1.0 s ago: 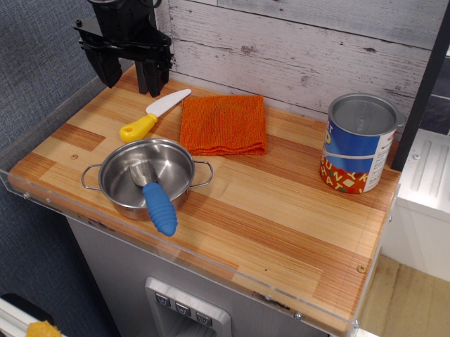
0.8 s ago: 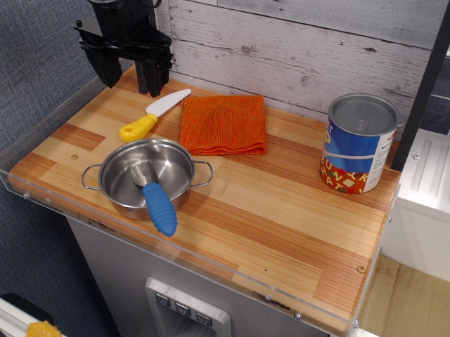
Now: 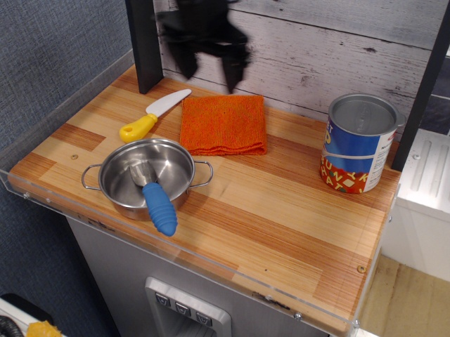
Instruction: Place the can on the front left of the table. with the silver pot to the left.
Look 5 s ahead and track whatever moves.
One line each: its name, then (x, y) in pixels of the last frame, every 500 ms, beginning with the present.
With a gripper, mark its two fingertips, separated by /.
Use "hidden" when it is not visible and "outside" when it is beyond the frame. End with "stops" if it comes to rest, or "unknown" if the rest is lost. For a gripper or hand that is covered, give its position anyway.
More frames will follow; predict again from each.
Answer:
blue soup can: (359, 143) (359, 143) (359, 143) (358, 144) (356, 145) (336, 159) (316, 173) (304, 203) (292, 234) (288, 237) (286, 237)
black robot gripper: (188, 79)/(231, 93) (270, 58)/(318, 73) (326, 60)/(376, 75) (343, 78)/(391, 94) (341, 93)/(386, 111) (328, 118)/(375, 136) (316, 142)/(364, 161) (303, 166)/(352, 190) (290, 191)/(341, 218) (290, 180)/(343, 209) (312, 120)/(366, 148)

